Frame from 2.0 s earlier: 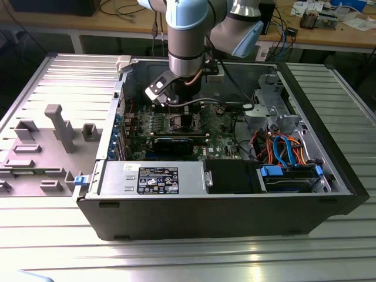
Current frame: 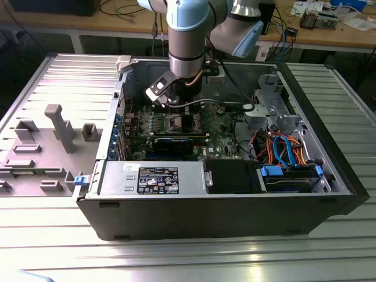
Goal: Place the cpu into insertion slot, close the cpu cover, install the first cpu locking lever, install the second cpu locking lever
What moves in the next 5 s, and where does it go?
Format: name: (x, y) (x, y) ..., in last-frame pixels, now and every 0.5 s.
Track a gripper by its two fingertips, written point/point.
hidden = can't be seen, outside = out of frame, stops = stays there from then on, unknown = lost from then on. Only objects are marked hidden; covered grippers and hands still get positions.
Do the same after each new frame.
gripper: (186, 131)/(185, 118) (186, 131)/(185, 116) (186, 128)/(185, 114) (186, 126)/(185, 111) (186, 122)/(185, 116) (186, 119)/(186, 119) (186, 119)/(186, 119) (186, 119)/(186, 119) (186, 118)/(186, 118) (186, 116)/(186, 116) (186, 114)/(186, 114)

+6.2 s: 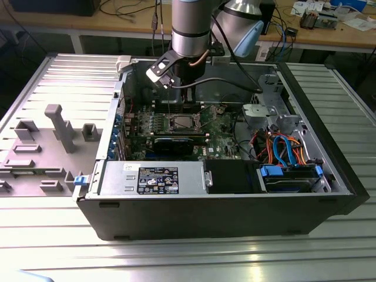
gripper: (186, 112)/(186, 112) (186, 112)/(186, 112) (187, 107)/(187, 107) (187, 107)/(187, 107) (187, 107)/(187, 107) (187, 107)/(187, 107) (189, 107)/(189, 107) stops

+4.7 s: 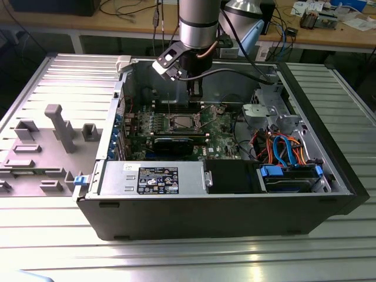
gripper: (192, 107)/(192, 107) (193, 107)/(193, 107) (194, 107)/(194, 107) (195, 107)/(195, 107) (196, 107)/(196, 107) (198, 107)/(198, 107) (200, 107)/(200, 107) (202, 107)/(202, 107) stops

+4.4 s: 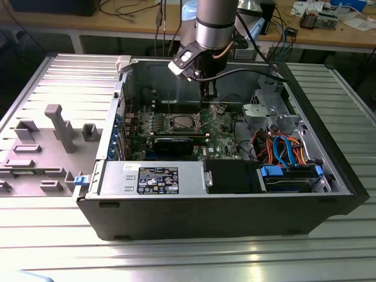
gripper: (204, 107)/(204, 107) (205, 107)/(205, 107) (206, 107)/(206, 107) (208, 107)/(208, 107) (210, 107)/(210, 107) (213, 107)/(213, 107) (215, 107)/(215, 107) stops

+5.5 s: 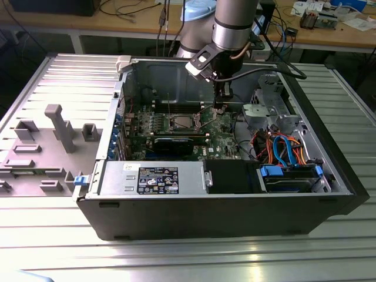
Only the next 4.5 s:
gripper: (217, 107)/(217, 107) (217, 107)/(217, 107) (221, 108)/(221, 107) (223, 108)/(223, 108) (223, 112)/(223, 111) (223, 112)/(223, 112) (221, 112)/(221, 112) stops

